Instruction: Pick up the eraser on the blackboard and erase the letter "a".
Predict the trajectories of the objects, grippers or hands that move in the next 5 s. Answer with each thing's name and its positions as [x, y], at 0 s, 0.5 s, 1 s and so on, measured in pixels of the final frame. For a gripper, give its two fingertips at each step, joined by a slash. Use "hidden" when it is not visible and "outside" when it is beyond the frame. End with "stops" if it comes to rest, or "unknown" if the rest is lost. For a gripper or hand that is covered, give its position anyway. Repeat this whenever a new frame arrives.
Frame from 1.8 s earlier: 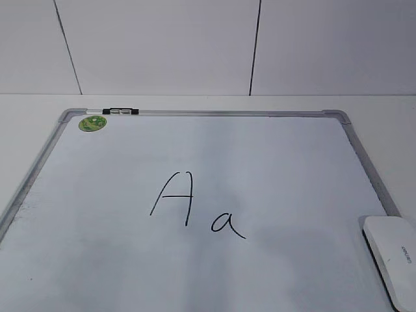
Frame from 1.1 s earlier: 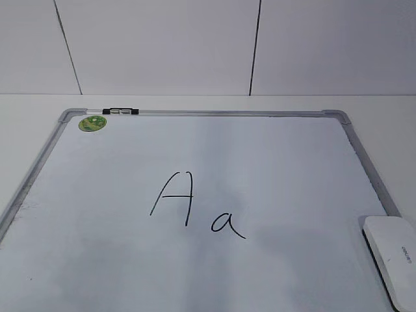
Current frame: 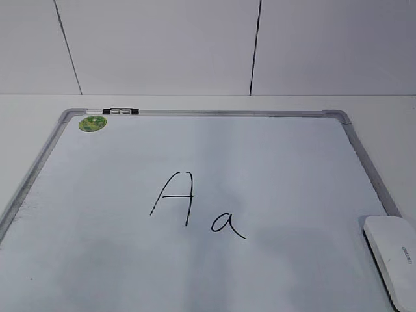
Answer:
right gripper: outside outside outside outside outside [415, 255]/[415, 250] [404, 251]/[415, 247] [390, 248]/[415, 244] [395, 267]/[415, 263] [383, 266]/[415, 261] [379, 269]/[415, 265]

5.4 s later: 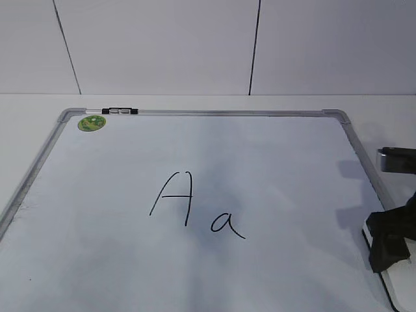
white board eraser: [402, 262] [402, 262] [402, 262] [403, 256] [405, 244] [407, 234] [404, 233] [402, 232] stops
right gripper: [376, 272]/[415, 267] [379, 273]/[415, 268] [379, 273]/[415, 268] [381, 267]/[415, 262] [384, 253]/[415, 248] [385, 241]/[415, 237] [382, 239]/[415, 234] [379, 236]/[415, 232] stops

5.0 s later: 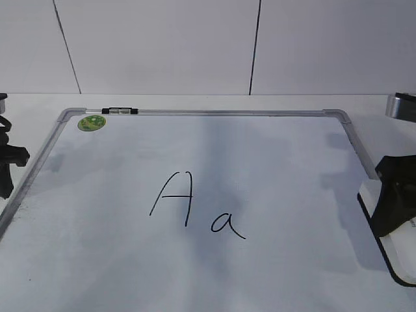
left gripper: [6, 198]/[1, 197] [9, 200]/[4, 199] [11, 202]/[6, 200] [13, 203]/[8, 202] stops

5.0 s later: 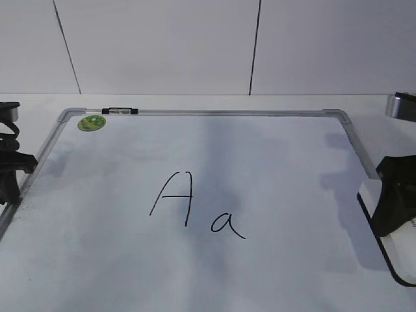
white board eraser: [400, 231] [400, 231] [398, 232] [371, 216] [316, 180] [282, 202] [269, 204] [267, 210] [265, 212] [262, 214] [258, 217]
right gripper: [377, 237]/[415, 232] [377, 237]/[415, 232] [375, 237]/[415, 232] [348, 222]/[394, 213] [292, 186]/[343, 171] [260, 209]/[307, 191] [248, 211]/[293, 193] [246, 217]/[290, 199] [245, 220]/[289, 201] [242, 223]/[285, 204] [239, 226]/[281, 207]

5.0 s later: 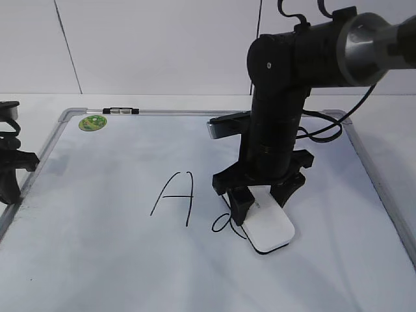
white board eraser: [258, 217] [250, 223] [236, 236] [243, 229] [252, 201] [262, 156] [301, 95] [362, 89] [402, 96] [382, 135] [373, 158]
right gripper: [239, 226]/[281, 207] [230, 232]/[273, 212] [215, 246]/[257, 221] [223, 238]/[266, 217] [231, 209]/[276, 191] [241, 162]/[287, 148] [274, 101]/[332, 88] [336, 95]/[380, 88] [378, 102]/[415, 99] [358, 141]/[411, 139] [350, 164]/[399, 162]

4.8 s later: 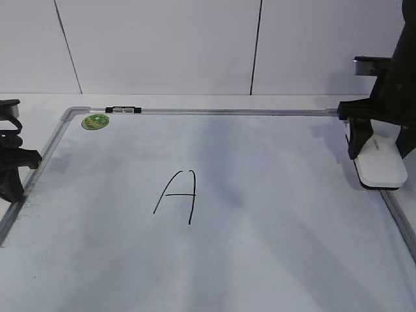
white board eraser: [376, 154] [368, 167] [368, 167] [371, 167] [372, 167] [368, 167] [366, 169] [362, 177] stops
left gripper: [19, 201]/[12, 202] [19, 201]/[12, 202] [19, 201]/[12, 202] [19, 200]/[13, 202] [20, 200]/[13, 201] [20, 200]/[14, 201] [21, 200]/[14, 201] [21, 200]/[15, 201] [22, 200]/[15, 201] [24, 200]/[13, 200] [27, 189]/[3, 190]
right gripper: [352, 159]/[402, 158] [345, 173]/[393, 172] [345, 173]/[393, 172] [348, 173]/[396, 171] [350, 174]/[396, 171] [346, 174]/[392, 171] [344, 173]/[390, 172] [343, 172]/[386, 174] [342, 166]/[385, 167] [341, 140]/[383, 144] [343, 123]/[385, 128]

